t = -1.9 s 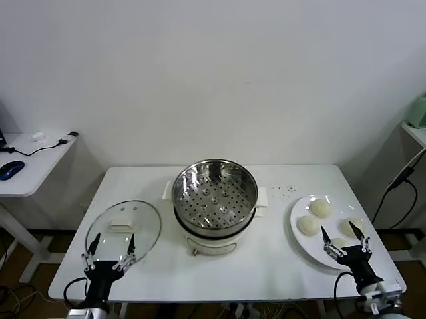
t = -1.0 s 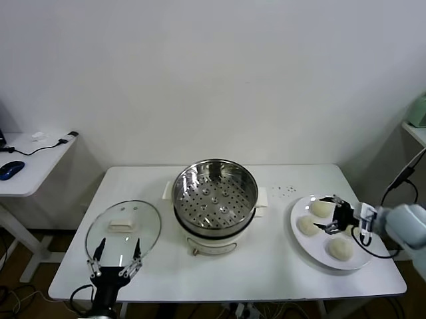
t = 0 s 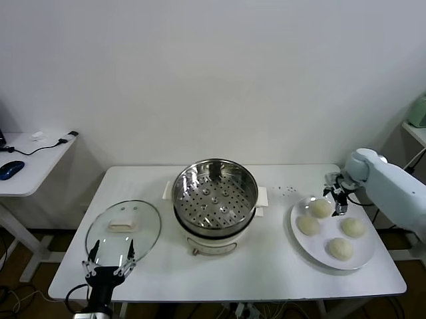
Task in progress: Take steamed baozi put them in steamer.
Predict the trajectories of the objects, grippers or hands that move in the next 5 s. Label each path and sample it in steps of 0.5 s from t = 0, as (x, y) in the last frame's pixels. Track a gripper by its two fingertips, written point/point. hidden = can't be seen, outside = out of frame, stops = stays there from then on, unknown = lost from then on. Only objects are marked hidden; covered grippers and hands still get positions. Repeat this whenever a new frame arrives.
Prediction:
white baozi: (321, 208) (321, 208) (319, 207) (316, 197) (281, 156) (228, 158) (213, 179) stops
robot's right gripper: (327, 196)/(334, 216) (322, 199)/(329, 217) (322, 201)/(327, 214) (310, 181)/(316, 194) (262, 145)/(276, 155) (213, 158)/(230, 161) (206, 176)/(222, 178) (204, 177)/(227, 181) (220, 154)/(242, 164) (287, 166)/(299, 187) (309, 208)/(315, 230)

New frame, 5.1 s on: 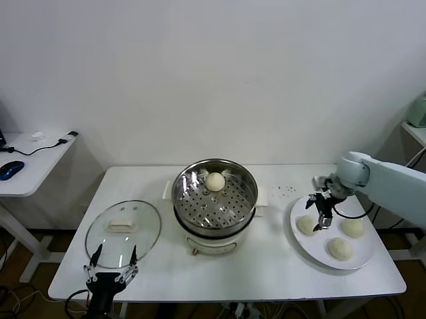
white baozi: (308, 225) (308, 225) (307, 223) (304, 193) (248, 155) (200, 174) (199, 183) (197, 192) (196, 199) stops
robot's left gripper: (100, 245)/(133, 246) (100, 248)/(132, 248) (99, 248)/(131, 249) (101, 248)/(134, 248) (103, 248)/(136, 249) (100, 247)/(133, 248) (98, 249)/(131, 249) (97, 248)/(130, 249) (95, 250)/(128, 251) (93, 253)/(127, 253) (94, 255)/(127, 256)
robot's right gripper: (311, 210)/(316, 232) (310, 214)/(313, 234) (312, 216)/(313, 229) (300, 178)/(301, 190) (239, 150)/(240, 163) (202, 175)/(203, 188) (199, 192)/(200, 207) (206, 181)/(208, 203) (258, 173)/(262, 195) (312, 206)/(319, 230) (337, 232)/(345, 256)

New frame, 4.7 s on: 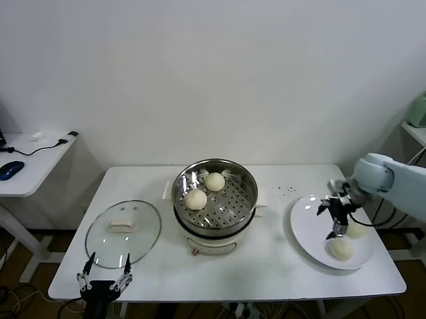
white baozi: (340, 249) (340, 249) (340, 249) (332, 236) (302, 185) (242, 176) (222, 196) (215, 218) stops
robot's left gripper: (94, 253)/(127, 254) (94, 257)/(127, 257) (94, 257)/(127, 258) (95, 258)/(128, 258) (97, 259)/(130, 260) (99, 260)/(132, 261) (101, 258)/(134, 259) (102, 259)/(134, 261) (103, 257)/(135, 259) (105, 254)/(138, 257) (107, 255)/(139, 258)
robot's right gripper: (325, 220)/(333, 244) (341, 235)/(349, 259) (341, 238)/(348, 259) (338, 233)/(344, 249) (293, 169)/(306, 181) (227, 165)/(244, 169) (208, 200)/(226, 201) (205, 217)/(225, 217) (203, 208)/(229, 209) (239, 165)/(260, 181) (314, 174)/(323, 196)

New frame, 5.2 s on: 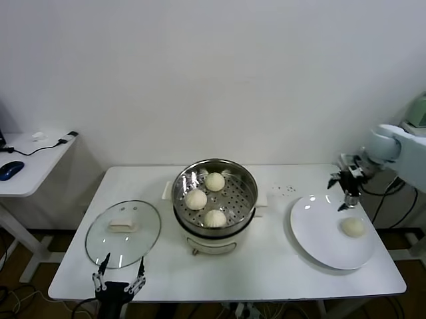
white baozi: (353, 227) (353, 227) (353, 227) (352, 227) (348, 220) (293, 167) (246, 162) (238, 182) (236, 194) stops
robot's right gripper: (334, 190)/(342, 212) (360, 213)/(367, 235) (357, 215)/(363, 237) (354, 219)/(358, 236) (349, 211)/(352, 226) (293, 160)/(294, 174) (246, 155)/(247, 169) (236, 177)/(237, 192) (240, 187)/(241, 203) (238, 178)/(240, 199) (246, 152)/(245, 173)

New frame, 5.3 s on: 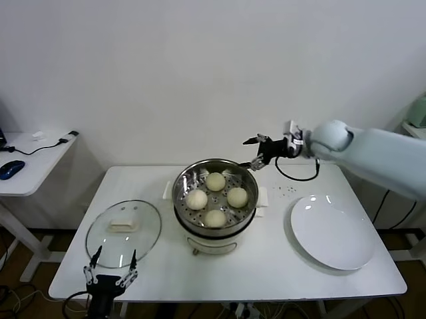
glass lid with white handle: (123, 233) (123, 233) (123, 233) (123, 233) (123, 233) (123, 233) (120, 232) (106, 227) (96, 215) (122, 198) (168, 186)
robot's left gripper: (101, 248)/(134, 251) (95, 239)/(128, 245) (98, 229)/(119, 244) (115, 222)/(120, 238) (118, 211)/(119, 226) (118, 203)/(120, 217) (117, 207)/(118, 212) (105, 205)/(106, 206) (82, 192)/(83, 194) (105, 170)/(106, 172) (158, 156)/(159, 158)
robot's right gripper: (247, 144)/(240, 165) (260, 145)/(244, 161) (304, 161)/(283, 171) (328, 184)/(305, 191) (336, 196)/(312, 201) (338, 200)/(314, 206) (339, 202)/(315, 208) (339, 201)/(315, 207) (337, 198)/(313, 205) (331, 194)/(308, 200) (332, 193)/(308, 198)

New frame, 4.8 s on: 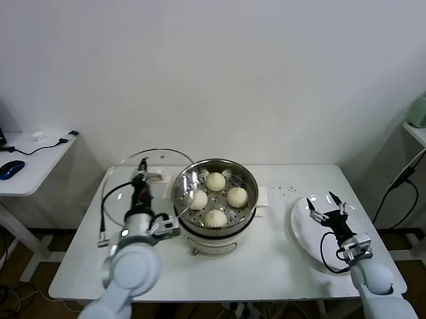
glass lid with white handle: (150, 188) (196, 184) (214, 188) (215, 191) stops
robot's left gripper: (137, 161)/(138, 163) (185, 158)/(186, 160) (207, 161)/(207, 163) (210, 168)/(210, 170) (210, 168)/(210, 169) (210, 169)/(210, 171) (211, 168)/(211, 175) (205, 166)/(208, 186) (172, 168)/(185, 187) (114, 195)/(142, 206) (81, 213)/(114, 214)
robot's right gripper: (331, 192)/(308, 198) (334, 194)/(311, 199) (339, 195)/(315, 200) (341, 196)/(317, 200) (342, 196)/(318, 201) (342, 196)/(319, 201) (344, 196)/(320, 200) (345, 195)/(321, 200) (346, 196)/(322, 201) (342, 196)/(318, 201) (340, 200)/(315, 204)

